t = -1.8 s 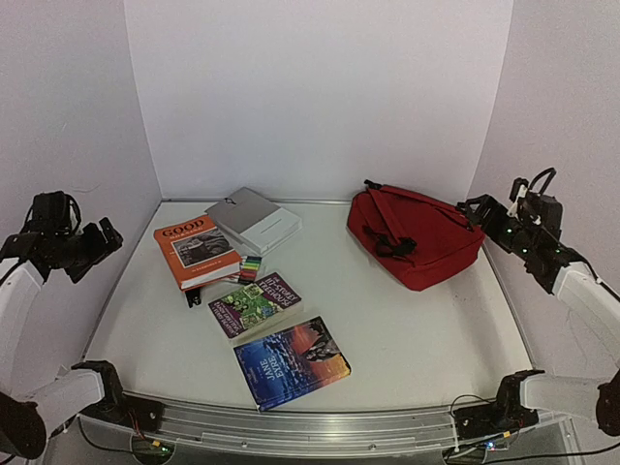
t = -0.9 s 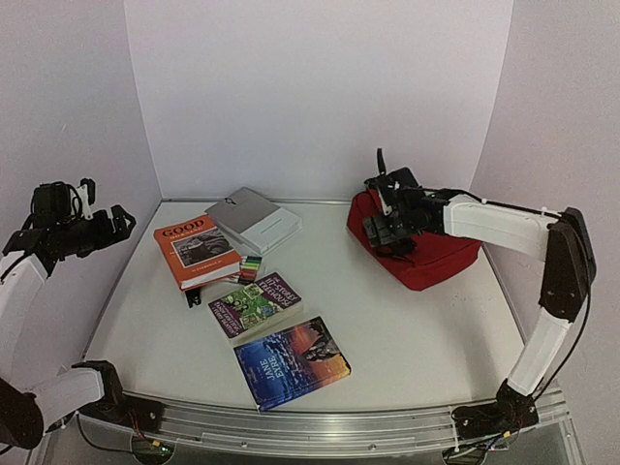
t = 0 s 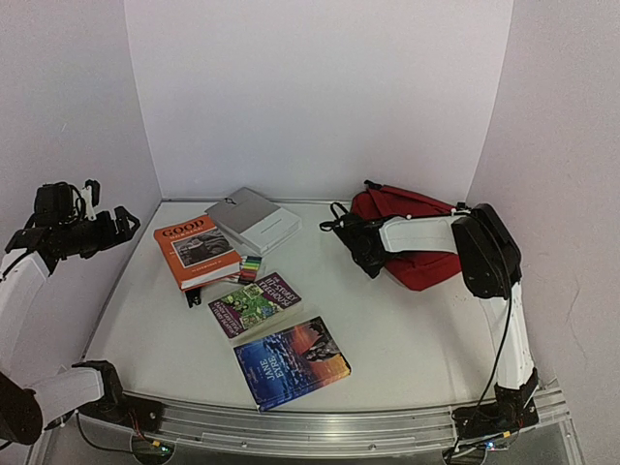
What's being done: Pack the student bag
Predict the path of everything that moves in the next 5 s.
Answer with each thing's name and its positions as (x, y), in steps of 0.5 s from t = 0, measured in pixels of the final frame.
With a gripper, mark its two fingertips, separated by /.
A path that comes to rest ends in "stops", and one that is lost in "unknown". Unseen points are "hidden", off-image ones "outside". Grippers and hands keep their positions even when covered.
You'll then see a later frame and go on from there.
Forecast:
red backpack: (416, 235) (414, 234) (385, 242) (355, 252) (326, 261) (326, 261) (334, 265) (346, 285) (365, 285) (371, 305) (366, 339)
left gripper: (139, 222)/(121, 207) (139, 222)/(121, 207) (139, 222)/(121, 208) (138, 223)/(120, 208) (138, 223)/(120, 208) (140, 227)/(123, 210) (146, 229)/(127, 212) (161, 232)/(164, 236) (185, 232)/(211, 258) (213, 236)/(238, 262) (248, 253)/(269, 279)
right gripper: (367, 272)/(374, 278) (372, 255)/(377, 260) (370, 238)/(371, 247) (368, 222)/(364, 235) (360, 211)/(353, 228) (265, 276)/(270, 295) (302, 293)/(309, 305) (340, 324)/(348, 334) (365, 301)/(370, 311) (350, 315)/(364, 324) (319, 338)/(339, 352)

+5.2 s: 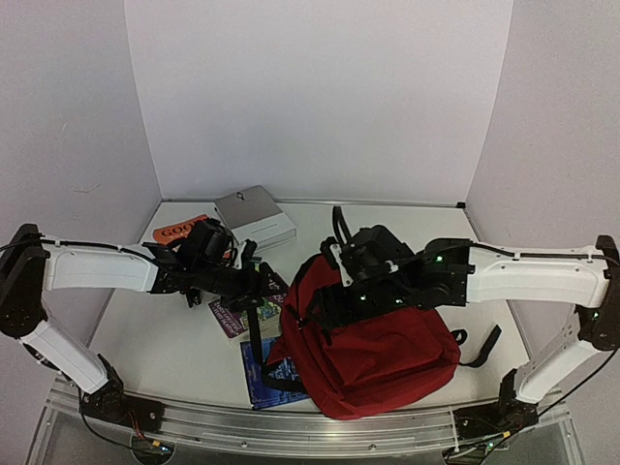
red backpack: (366, 339) (366, 339) (366, 339) (366, 339) (366, 339) (366, 339) (364, 337) (359, 331) (356, 327) (358, 328) (362, 328)
left gripper: (265, 264)/(284, 291) (271, 279)/(283, 298) (278, 295)/(282, 307) (282, 306)/(282, 313) (285, 312)/(283, 317) (286, 313)/(284, 318) (284, 309)/(283, 313) (283, 301)/(281, 306) (280, 299)/(278, 304) (283, 304)/(281, 309) (294, 307)/(292, 312)
right gripper: (306, 311)/(324, 328) (301, 311)/(315, 327) (296, 312)/(307, 325) (292, 313)/(301, 325) (290, 317)/(299, 325) (293, 320)/(299, 325) (294, 311)/(299, 315) (292, 297)/(297, 301) (289, 288)/(294, 294) (290, 284)/(295, 292) (295, 279)/(300, 288)

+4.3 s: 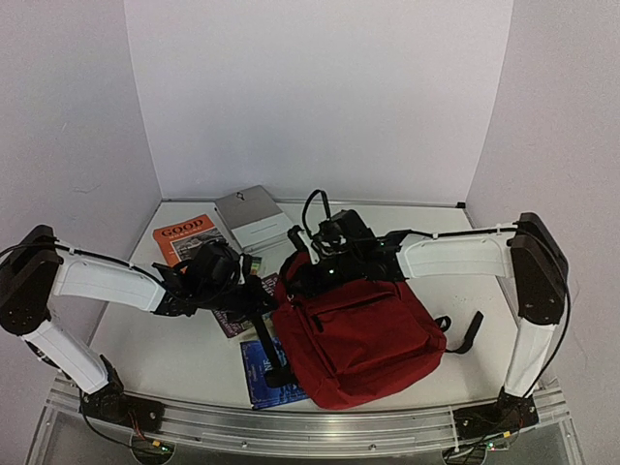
red backpack: (356, 328) (360, 328) (365, 328) (368, 327) (369, 327) (372, 332) (369, 336) (367, 338) (367, 336) (366, 334) (358, 337)
left gripper: (278, 303)/(276, 308) (289, 306)/(287, 310) (300, 308)/(298, 313) (307, 310)/(305, 315) (309, 313)/(307, 318) (311, 322)/(309, 328) (308, 284)/(306, 290) (305, 269)/(302, 278) (299, 276)/(297, 283) (294, 282)/(292, 287) (275, 295)/(273, 300)
right gripper: (288, 286)/(293, 294) (293, 281)/(298, 290) (297, 276)/(303, 286) (302, 272)/(308, 282) (302, 247)/(305, 253) (310, 239)/(312, 245) (308, 252)/(311, 258) (310, 258)/(313, 263) (312, 250)/(315, 255) (314, 242)/(317, 247) (336, 245)/(339, 250)

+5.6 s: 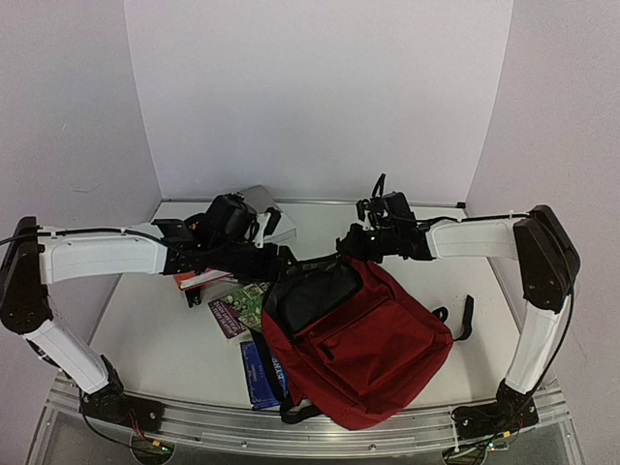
red backpack: (356, 337) (355, 338) (354, 338) (348, 335) (342, 332) (332, 332) (324, 333) (324, 334) (324, 335) (320, 334) (318, 332)
purple Treehouse paperback: (256, 307) (256, 307) (255, 307) (247, 313) (239, 319) (229, 328) (218, 336) (218, 336) (218, 336) (214, 338) (210, 341)
left gripper: (296, 264)/(294, 270) (309, 263)/(306, 268) (320, 262)/(316, 266) (303, 261)/(299, 265) (287, 260)/(283, 265) (265, 267)/(261, 271) (245, 272)/(242, 277) (288, 250)/(273, 259) (284, 265)/(278, 268) (271, 263)/(267, 268) (266, 261)/(262, 266)
right gripper: (339, 247)/(342, 252) (337, 249)/(340, 254) (335, 250)/(338, 255) (338, 242)/(341, 246) (342, 233)/(344, 238) (344, 246)/(347, 251) (347, 263)/(350, 267) (343, 263)/(346, 267) (344, 261)/(347, 266) (352, 266)/(355, 270) (352, 259)/(355, 264)

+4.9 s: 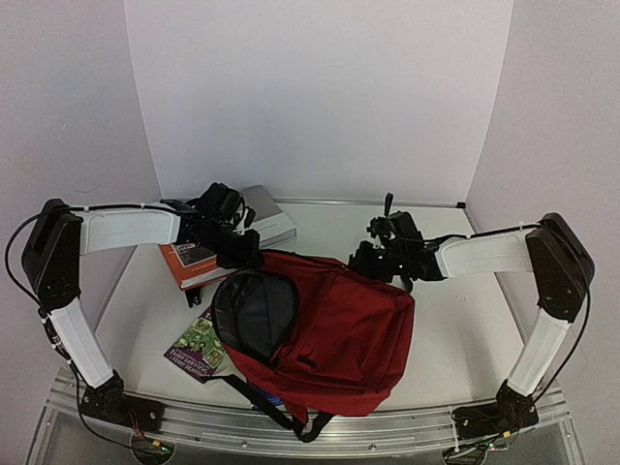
red backpack: (316, 333) (333, 323) (363, 309) (363, 311) (363, 313) (362, 308) (361, 294) (363, 277) (372, 278) (378, 279) (378, 280)
left gripper: (263, 262)/(259, 266) (289, 258)/(285, 263) (295, 261)/(292, 265) (291, 270)/(285, 276) (290, 277)/(283, 285) (284, 279)/(278, 286) (273, 276)/(270, 280) (276, 267)/(273, 272) (286, 265)/(284, 270) (281, 259)/(269, 268) (256, 291)/(234, 302)
right gripper: (350, 263)/(353, 267) (368, 238)/(370, 243) (368, 227)/(371, 232) (343, 249)/(354, 260) (324, 274)/(342, 286) (335, 271)/(348, 279) (375, 257)/(379, 264) (420, 262)/(425, 269) (425, 264)/(430, 271) (430, 255)/(439, 265) (410, 245)/(427, 258)

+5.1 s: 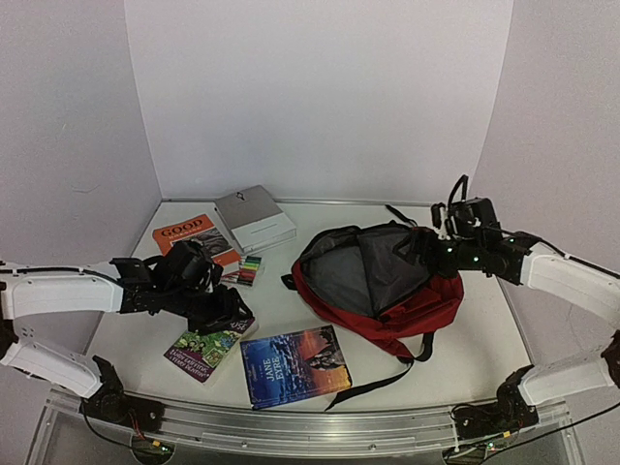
blue Jane Eyre book: (295, 366) (295, 366) (296, 365) (297, 363) (297, 363) (294, 362) (286, 360) (286, 359) (283, 354) (282, 351) (281, 344)
left gripper: (252, 316)/(231, 326) (256, 355)/(236, 365) (257, 358)/(239, 367) (259, 355)/(243, 364) (258, 352)/(244, 361) (260, 349)/(244, 360) (263, 345)/(252, 352) (274, 340)/(253, 360) (302, 398)/(295, 412) (318, 396)/(313, 409) (318, 399)/(312, 403)
right gripper: (394, 250)/(413, 263) (340, 328)/(354, 338) (328, 347)/(328, 359) (328, 346)/(332, 355) (331, 349)/(335, 357) (330, 350)/(334, 357) (325, 349)/(327, 355) (324, 347)/(326, 353) (320, 340)/(324, 346) (319, 338)/(323, 343) (319, 330)/(323, 335)

